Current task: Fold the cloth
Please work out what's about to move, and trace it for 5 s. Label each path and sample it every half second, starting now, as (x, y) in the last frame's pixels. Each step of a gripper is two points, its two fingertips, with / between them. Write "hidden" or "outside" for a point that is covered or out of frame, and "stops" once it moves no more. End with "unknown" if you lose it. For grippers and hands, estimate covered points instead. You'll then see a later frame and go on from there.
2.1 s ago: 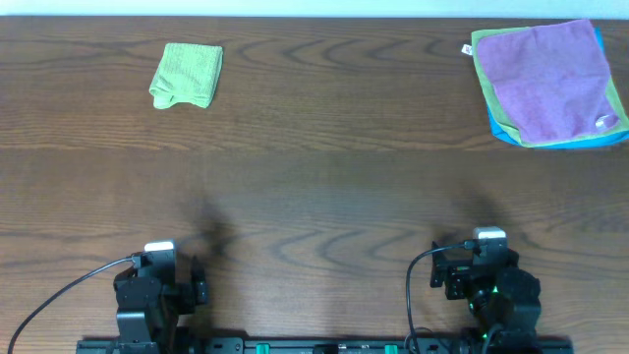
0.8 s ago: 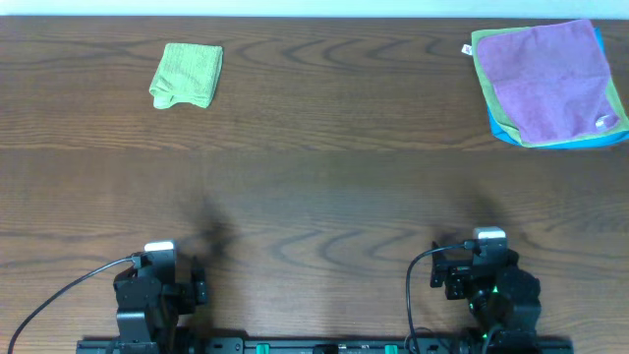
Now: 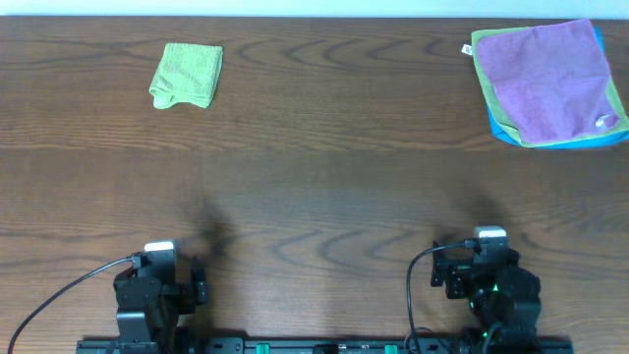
robot's right gripper: (435, 244)/(485, 240) (478, 187)/(533, 198) (499, 100)/(554, 113) (496, 93)/(545, 104) (507, 103)/(553, 115) (498, 107)/(540, 118) (496, 115)/(528, 123) (496, 115)/(528, 123) (499, 118)/(524, 124) (501, 119)/(522, 124) (508, 110)/(529, 114)

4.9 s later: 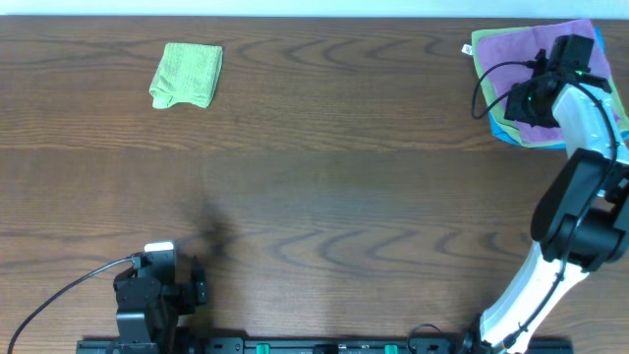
purple cloth: (548, 82) (548, 82) (548, 82) (548, 82) (539, 89) (529, 96) (477, 109) (421, 129) (375, 151) (351, 162) (348, 162)
purple cloth: (546, 80) (546, 80) (546, 80) (546, 80) (544, 83) (542, 86) (505, 93) (470, 100) (467, 97) stops
robot's right gripper: (509, 109)/(529, 114) (508, 107)/(531, 112) (502, 119)/(524, 123) (512, 122)/(512, 122) (515, 116)/(515, 116) (474, 122)/(474, 122) (411, 128)/(411, 128) (355, 147)/(355, 147) (298, 183)/(298, 183) (254, 217)/(287, 190) (264, 194)/(306, 160)

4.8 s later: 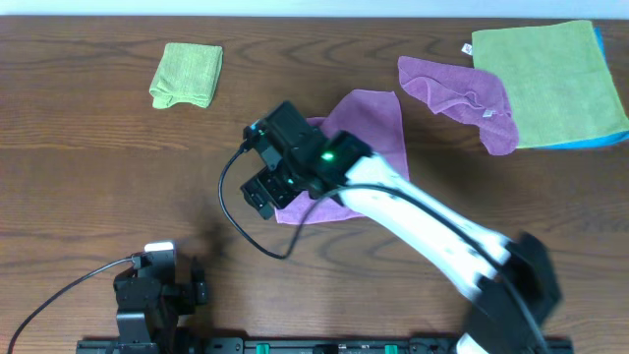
robot's left gripper: (143, 263)/(195, 260) (143, 262)/(195, 260) (176, 242)/(224, 249) (202, 232)/(244, 231) (239, 218)/(269, 200) (253, 203)/(276, 183) (277, 205)/(301, 185) (297, 202)/(298, 202) (299, 206)/(300, 206) (299, 211)/(299, 210) (300, 211)/(300, 211)
robot's right gripper: (246, 201)/(283, 169) (327, 187)/(374, 160) (366, 235)/(409, 215) (362, 231)/(403, 222) (378, 218)/(418, 217) (392, 209)/(430, 211) (391, 210)/(428, 211) (392, 216)/(430, 217) (386, 210)/(419, 213) (383, 205)/(413, 212) (385, 195)/(408, 201)

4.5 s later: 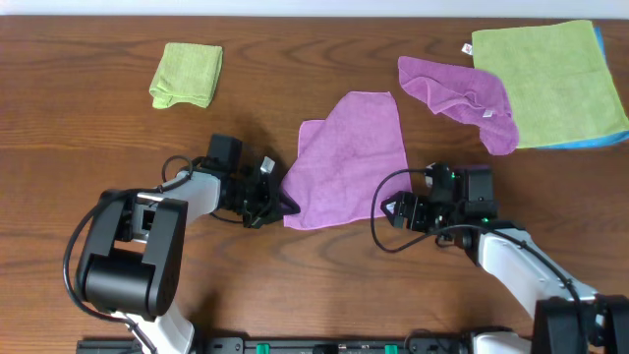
purple cloth: (349, 164) (346, 162) (344, 160) (340, 159) (343, 182) (347, 202) (356, 216) (365, 226) stops
robot's left gripper: (299, 211)/(299, 210) (300, 211)/(300, 211) (301, 211)/(302, 211) (273, 192)/(273, 192) (272, 237)/(273, 237) (273, 240)/(273, 240) (271, 248)/(271, 248) (268, 250)/(276, 241) (277, 272)/(296, 257) (301, 273)/(321, 261) (313, 280)/(333, 270)
robot's right gripper: (383, 205)/(413, 212) (385, 195)/(408, 201) (394, 203)/(394, 203) (397, 189)/(397, 189) (412, 228)/(412, 228) (421, 246)/(421, 246) (436, 262)/(436, 262) (438, 245)/(438, 245) stops

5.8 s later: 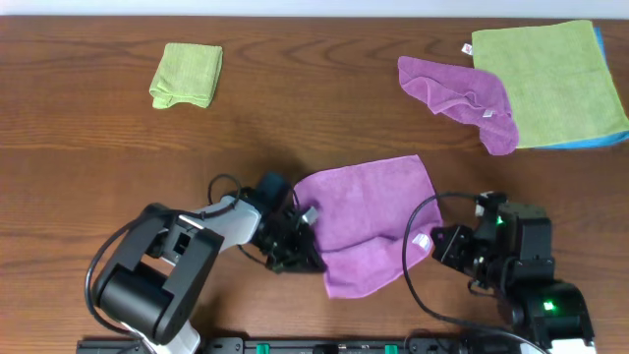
purple cloth: (367, 220) (366, 221) (366, 221) (366, 221) (366, 221) (366, 221) (366, 221) (366, 223) (359, 212) (338, 182) (333, 179)
robot's left gripper: (324, 272)/(325, 272) (319, 229)/(320, 229) (297, 255)/(328, 246) (276, 246)/(306, 239) (280, 198)/(308, 199) (291, 197)/(314, 197) (295, 192)/(312, 193) (310, 198)/(311, 198) (307, 169)/(308, 169) (292, 124)/(293, 124) (240, 125)/(275, 117)
robot's right gripper: (433, 232)/(433, 232) (433, 225)/(433, 225) (433, 225)/(433, 225) (433, 225)/(433, 225) (431, 225)/(431, 225) (431, 226)/(431, 226) (430, 228)/(430, 228) (423, 226)/(434, 232) (414, 223)/(442, 237) stops

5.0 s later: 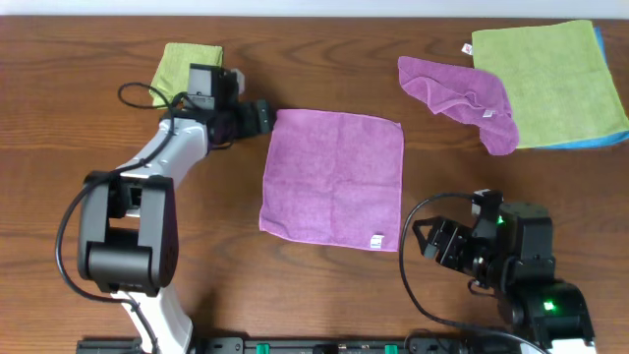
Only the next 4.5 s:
purple cloth: (333, 179) (333, 179) (333, 179) (333, 179) (334, 180) (334, 182) (333, 187) (330, 196) (331, 187) (329, 171)
robot's left gripper: (240, 125)/(275, 117) (238, 178)/(272, 162) (257, 212)/(285, 191) (278, 226)/(282, 222) (281, 223)/(281, 222) (282, 234)/(282, 233) (282, 237)/(282, 236) (281, 254)/(281, 253) (281, 245)/(281, 244) (276, 181)/(276, 181)
robot's right gripper: (415, 224)/(444, 236) (418, 217)/(447, 230) (415, 215)/(443, 227) (413, 217)/(441, 229) (405, 229)/(431, 241) (394, 231)/(416, 244) (378, 229)/(390, 236) (387, 245)/(387, 245) (391, 228)/(391, 228) (393, 195)/(393, 195)

